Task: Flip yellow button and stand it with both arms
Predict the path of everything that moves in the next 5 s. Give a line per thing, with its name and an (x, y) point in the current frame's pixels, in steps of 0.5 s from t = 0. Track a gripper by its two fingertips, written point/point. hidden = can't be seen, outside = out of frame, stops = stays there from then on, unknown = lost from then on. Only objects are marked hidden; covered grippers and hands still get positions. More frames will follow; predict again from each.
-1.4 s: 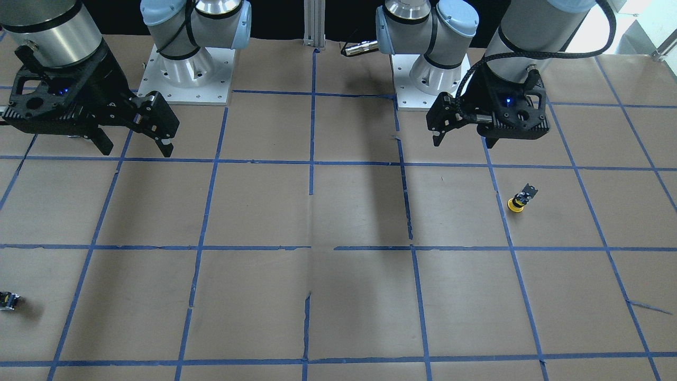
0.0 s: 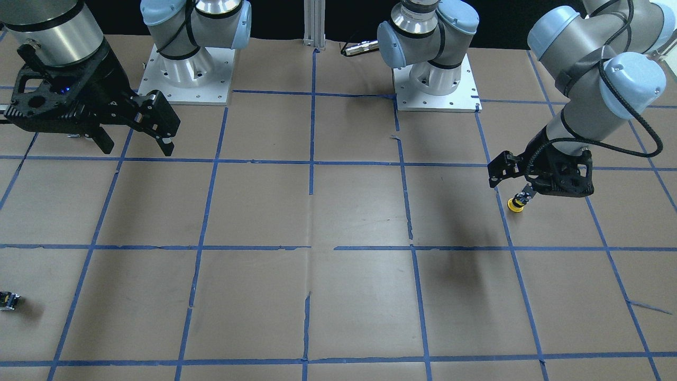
yellow push button: (521, 198) (521, 198) (521, 198) (521, 198) (521, 198) (521, 198) (521, 199) (488, 198) (435, 195) (381, 188) (326, 142)
robot's left gripper: (530, 187)/(492, 184) (547, 198)/(509, 182) (551, 201)/(518, 179) (548, 207)/(518, 185) (538, 207)/(510, 185) (534, 206)/(509, 185) (526, 202)/(516, 194) (526, 206)/(515, 199) (479, 207)/(467, 202) (388, 187)/(379, 185) (315, 134)/(311, 131)
robot's right gripper: (168, 152)/(113, 150) (169, 152)/(114, 150) (169, 152)/(114, 150) (169, 152)/(114, 150) (169, 152)/(114, 150) (169, 152)/(114, 150) (169, 152)/(114, 150) (169, 151)/(114, 149) (171, 154)/(117, 153) (144, 158)/(92, 154) (105, 168)/(58, 160)

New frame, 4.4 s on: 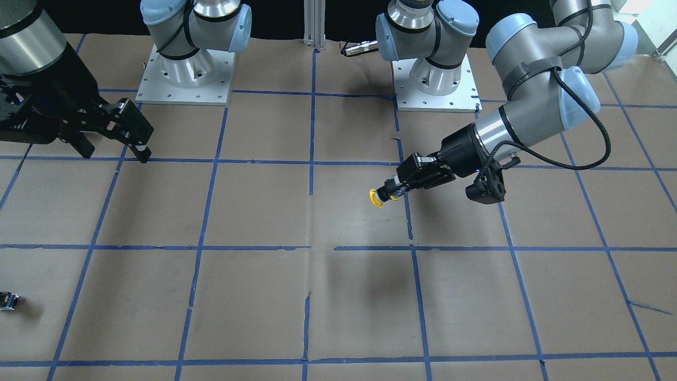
yellow push button: (387, 193) (332, 147) (280, 103) (274, 98) stops
robot's left gripper: (398, 191)/(389, 189) (321, 139)/(316, 137) (286, 104)/(285, 101) (276, 97)/(275, 94) stops
robot's right gripper: (147, 158)/(95, 154) (110, 166)/(63, 159) (86, 178)/(48, 170) (125, 146)/(114, 151) (179, 107)/(183, 115) (243, 87)/(241, 96) (254, 81)/(250, 90) (255, 84)/(252, 93) (253, 91)/(251, 100) (255, 94)/(253, 101) (256, 96)/(254, 101)

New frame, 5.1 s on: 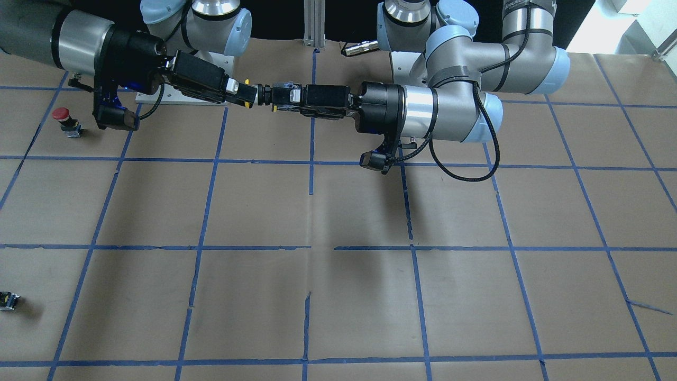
yellow push button: (270, 96) (239, 116) (209, 136) (167, 152) (114, 163) (63, 167) (22, 171) (27, 173) (34, 178) (40, 183) (42, 185)
robot's left gripper: (273, 100)/(271, 95) (280, 103)/(277, 95) (293, 117)/(284, 111) (347, 171)/(322, 175) (412, 184)/(375, 188) (460, 145)/(415, 145) (476, 118)/(430, 118) (475, 114)/(429, 116) (477, 116)/(432, 115) (472, 115)/(428, 113) (468, 114)/(424, 112)
robot's right gripper: (256, 96)/(254, 101) (253, 97)/(251, 102) (209, 129)/(203, 132) (159, 150)/(143, 151) (116, 161)/(96, 164) (55, 160)/(34, 165) (23, 169)/(1, 173) (33, 170)/(13, 176) (37, 167)/(21, 179) (41, 172)/(29, 185) (47, 174)/(32, 192)

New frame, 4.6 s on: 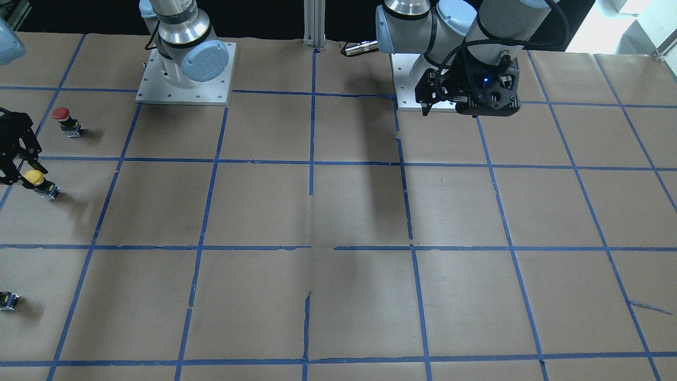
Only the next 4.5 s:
robot's right gripper: (43, 174)/(31, 187) (48, 170)/(28, 194) (29, 160)/outside (22, 138)/outside (60, 135)/(11, 165) (130, 142)/(77, 162) (171, 145)/(117, 152) (169, 156)/(113, 153) stops

